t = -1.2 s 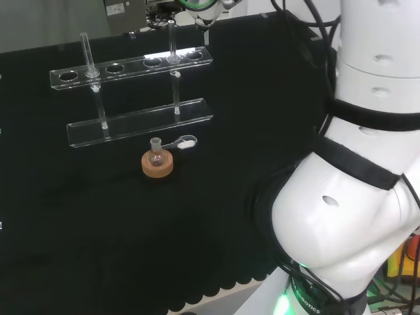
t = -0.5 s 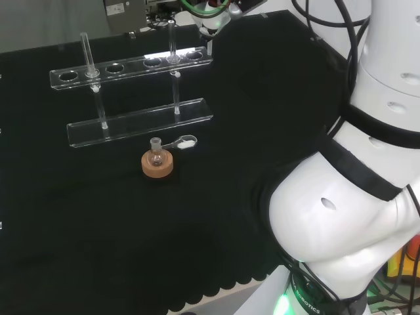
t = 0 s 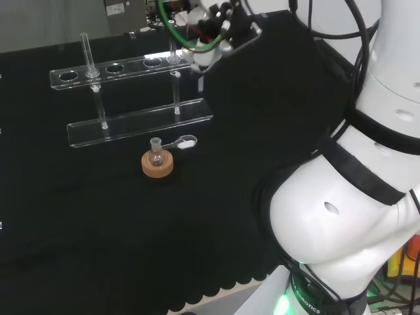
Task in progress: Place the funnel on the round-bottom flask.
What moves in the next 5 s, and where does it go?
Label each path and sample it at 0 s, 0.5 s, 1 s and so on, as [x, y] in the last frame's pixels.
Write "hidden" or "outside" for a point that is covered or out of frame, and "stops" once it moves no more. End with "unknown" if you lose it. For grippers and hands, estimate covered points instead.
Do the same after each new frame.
translucent plastic funnel: [200, 65] [178, 83] [171, 91] [168, 98] [156, 109] [149, 115] [150, 115] [150, 117] [150, 119] [158, 120] [157, 121]
robot's hand: [202, 56] [180, 74] [171, 83] [174, 87] [152, 104] [150, 105] [151, 107] [151, 108] [150, 110] [156, 112] [158, 114]

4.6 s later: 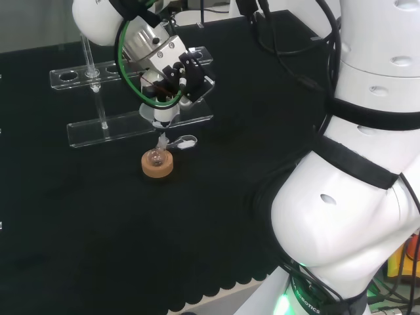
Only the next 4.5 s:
translucent plastic funnel: [159, 120] [157, 121] [154, 123] [151, 125] [150, 127] [151, 128] [152, 128] [153, 129] [151, 131] [150, 132]
robot's hand: [159, 113] [157, 115] [150, 118] [147, 119] [150, 118] [152, 120] [150, 121] [152, 120] [151, 116] [152, 113]

